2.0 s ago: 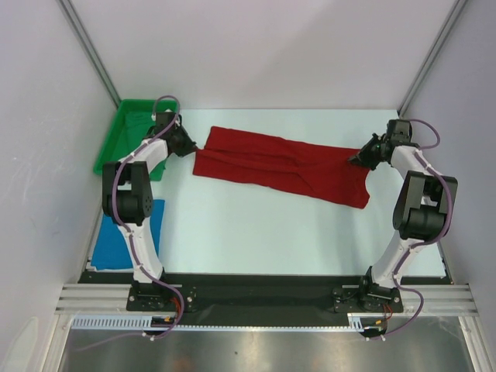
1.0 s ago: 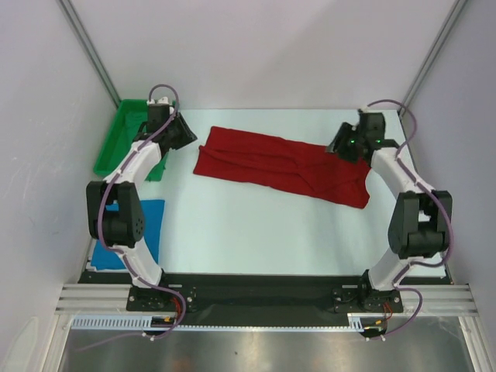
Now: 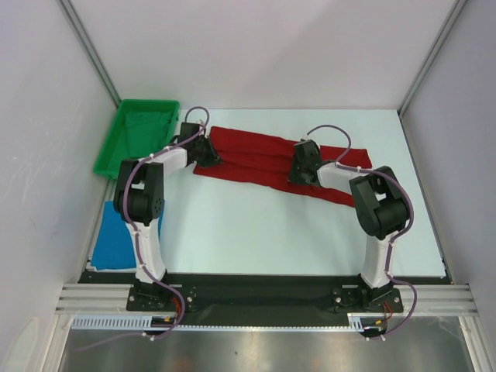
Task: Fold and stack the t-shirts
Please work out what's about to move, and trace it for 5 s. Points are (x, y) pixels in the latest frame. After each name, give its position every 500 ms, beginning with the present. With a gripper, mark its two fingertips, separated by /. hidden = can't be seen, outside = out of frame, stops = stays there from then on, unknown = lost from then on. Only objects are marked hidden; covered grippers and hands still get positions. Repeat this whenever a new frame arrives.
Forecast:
robot's left gripper: (221, 162)/(222, 162) (220, 165)/(221, 164) (218, 162)/(218, 162) (220, 144)/(221, 144) (215, 144)/(218, 143) (215, 135)/(217, 134) (227, 151)/(229, 150) (221, 147)/(223, 146) (215, 141)/(216, 140) (215, 164)/(215, 164) (207, 162)/(207, 162)
robot's right gripper: (289, 179)/(289, 179) (288, 171)/(288, 171) (288, 162)/(288, 162) (284, 161)/(286, 162) (276, 155)/(284, 158) (262, 162)/(267, 164) (262, 149)/(267, 150) (280, 165)/(287, 167) (323, 181)/(331, 186) (337, 193)/(341, 195) (344, 191)/(346, 194)

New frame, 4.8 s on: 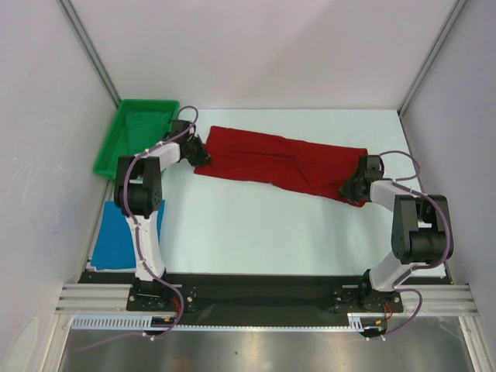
red t-shirt: (285, 165) (285, 164) (285, 164) (285, 164) (285, 164) (285, 164) (285, 164) (282, 171) (288, 180) (291, 185) (290, 186)
robot's left gripper: (212, 162)/(212, 162) (206, 162)/(206, 162) (192, 170)/(200, 168) (192, 179)/(203, 172) (193, 181)/(203, 173) (196, 175)/(201, 171) (199, 178)/(199, 178) (215, 218)/(215, 218) (263, 254)/(264, 254) (264, 234)/(275, 240) (209, 207)/(224, 205)
robot's right gripper: (341, 192)/(344, 195) (355, 189)/(357, 192) (353, 187)/(364, 198) (352, 187)/(363, 200) (350, 200)/(359, 214) (355, 191)/(360, 206) (362, 199)/(362, 200) (364, 176)/(364, 176) (358, 145)/(358, 145) (354, 137)/(359, 144) (356, 147)/(362, 155)

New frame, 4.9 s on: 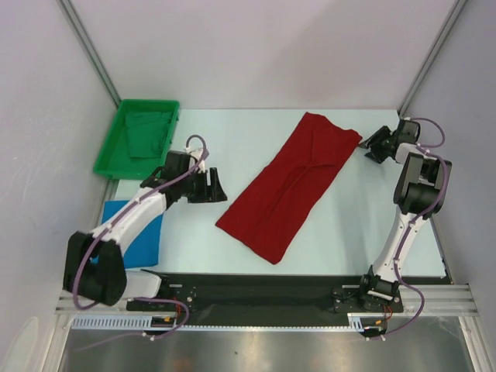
red t-shirt: (290, 186) (290, 186) (292, 187) (294, 187) (296, 188) (296, 188) (296, 188) (296, 188) (296, 188) (298, 190) (299, 191)
robot's left gripper: (211, 199)/(226, 198) (213, 217)/(226, 215) (222, 219)/(222, 219) (240, 243)/(240, 243) (252, 244)/(253, 244) (246, 248)/(254, 247) (244, 245)/(252, 245) (247, 247)/(254, 246) (247, 247)/(255, 246) (247, 247)/(255, 247) (249, 252)/(256, 251)
robot's right gripper: (359, 146)/(365, 154) (343, 146)/(349, 154) (345, 144)/(348, 149) (338, 133)/(338, 133) (328, 130)/(333, 135) (340, 172)/(349, 179) (314, 231)/(326, 235) (318, 258)/(327, 263) (317, 258)/(318, 258) (327, 260)/(327, 260) (329, 264)/(329, 264)

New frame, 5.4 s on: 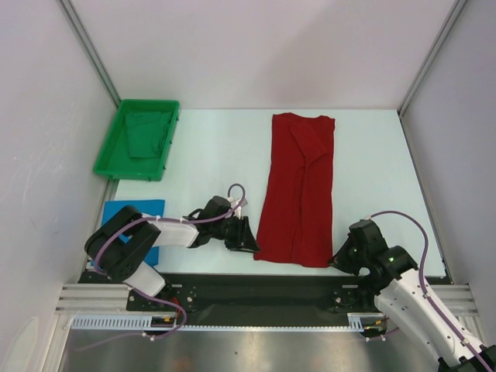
red t-shirt: (299, 191) (299, 192) (299, 193) (300, 181) (301, 165) (301, 161) stops
robot's left gripper: (255, 250)/(260, 250) (258, 252)/(258, 252) (255, 252)/(255, 252) (268, 228)/(268, 228) (272, 160)/(272, 160) (273, 156)/(273, 156) (273, 154)/(273, 154) (253, 148)/(261, 143) (257, 189)/(264, 187) (261, 194)/(267, 192) (265, 195)/(270, 193)
robot's right gripper: (329, 264)/(329, 264) (329, 264)/(329, 264) (329, 264)/(329, 264) (325, 250)/(325, 250) (331, 170)/(331, 170) (333, 161)/(333, 161) (332, 161)/(332, 161) (343, 152)/(350, 158) (336, 199)/(340, 202) (328, 201)/(332, 204) (328, 201)/(329, 202)

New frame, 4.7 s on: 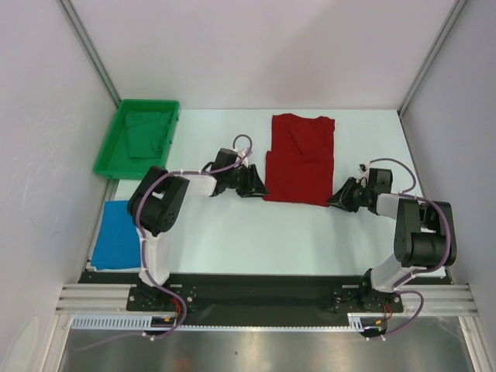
robot's left gripper: (263, 195)/(269, 193) (268, 194)/(269, 194) (265, 196)/(265, 196) (259, 199)/(266, 198) (274, 171)/(277, 170) (284, 165)/(286, 164) (274, 154)/(279, 152) (296, 181)/(300, 179) (280, 195)/(284, 194) (257, 207)/(267, 202) (268, 216)/(272, 208)
robot's right gripper: (328, 201)/(330, 202) (329, 202)/(329, 202) (339, 206)/(339, 206) (339, 207)/(346, 212) (338, 170)/(342, 173) (326, 165)/(326, 165) (338, 161)/(338, 161) (313, 181)/(314, 182) (331, 203)/(331, 204) (343, 203)/(349, 212) (338, 211)/(342, 223)

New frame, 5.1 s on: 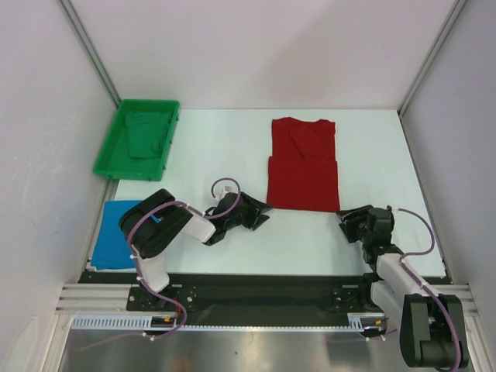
red t-shirt: (303, 165) (303, 165) (303, 165) (303, 165) (303, 165) (303, 166) (302, 182) (300, 195) (298, 181) (298, 172) (296, 167)
robot's left gripper: (268, 215)/(272, 206) (269, 208)/(270, 201) (268, 206)/(269, 201) (269, 204)/(270, 197) (269, 202)/(270, 196) (270, 201)/(270, 201) (271, 223)/(271, 223) (274, 235)/(274, 235) (270, 194)/(270, 194) (269, 158)/(269, 158) (265, 143)/(265, 143)
robot's right gripper: (338, 212)/(341, 223) (334, 205)/(336, 215) (333, 205)/(334, 214) (335, 204)/(336, 213) (335, 207)/(335, 210) (335, 210)/(335, 210) (341, 220)/(341, 220) (344, 235)/(344, 235) (338, 200)/(338, 200) (326, 150)/(326, 150) (324, 140)/(324, 140)

